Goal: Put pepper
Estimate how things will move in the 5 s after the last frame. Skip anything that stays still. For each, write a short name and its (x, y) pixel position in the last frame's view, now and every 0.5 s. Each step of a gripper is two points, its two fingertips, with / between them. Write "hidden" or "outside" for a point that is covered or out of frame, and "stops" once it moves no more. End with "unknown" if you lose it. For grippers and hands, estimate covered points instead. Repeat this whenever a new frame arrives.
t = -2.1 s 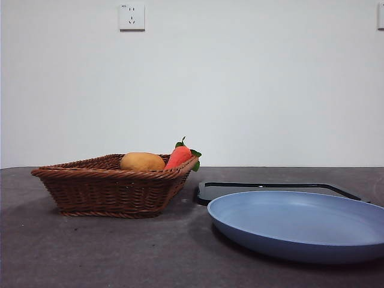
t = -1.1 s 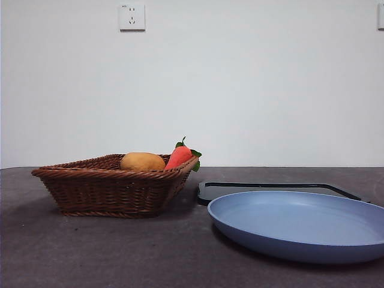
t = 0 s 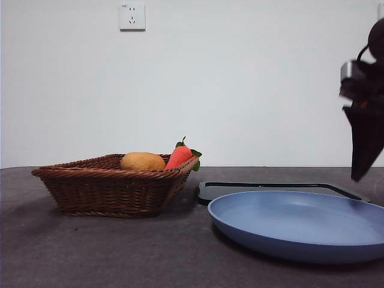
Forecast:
blue plate: (304, 226) (304, 226) (300, 208) (308, 94) (309, 68) (305, 64) (306, 66) (299, 86) (263, 145) (241, 145) (259, 144)
green pepper: hidden hidden hidden hidden hidden hidden hidden (143, 131) (189, 96) (210, 134) (232, 136)
left gripper: outside outside (4, 72)/(36, 43) (71, 131)/(110, 115) (94, 166)/(131, 159) (106, 182)/(132, 179) (117, 167)/(129, 165) (130, 128)/(146, 127) (176, 94)/(195, 94) (197, 130)/(218, 131) (189, 85)/(215, 76)
right gripper: (355, 181)/(360, 176) (360, 216)/(364, 216) (358, 191)/(362, 192) (372, 82)/(377, 84) (376, 57)/(380, 60) (372, 55)/(376, 58) (372, 57)/(377, 60) (363, 77)/(367, 79) (324, 137)/(329, 139) (304, 139)/(309, 141) (319, 140)/(324, 142)

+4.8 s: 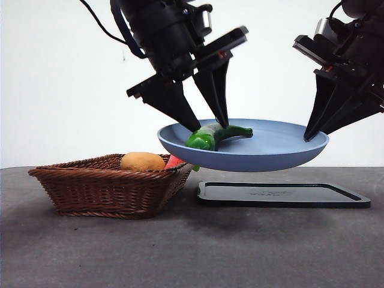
blue plate: (243, 145) (277, 144) (281, 181) (281, 184) stops
green pepper: (214, 136) (254, 138) (264, 176) stops
left gripper: (199, 131)/(226, 127) (178, 31)/(202, 15) outside outside outside outside outside outside outside outside outside
right gripper: (306, 140)/(311, 142) (335, 140)/(340, 142) (330, 177)/(336, 179) (326, 181)/(339, 186) (342, 56)/(360, 65) outside outside outside outside outside outside

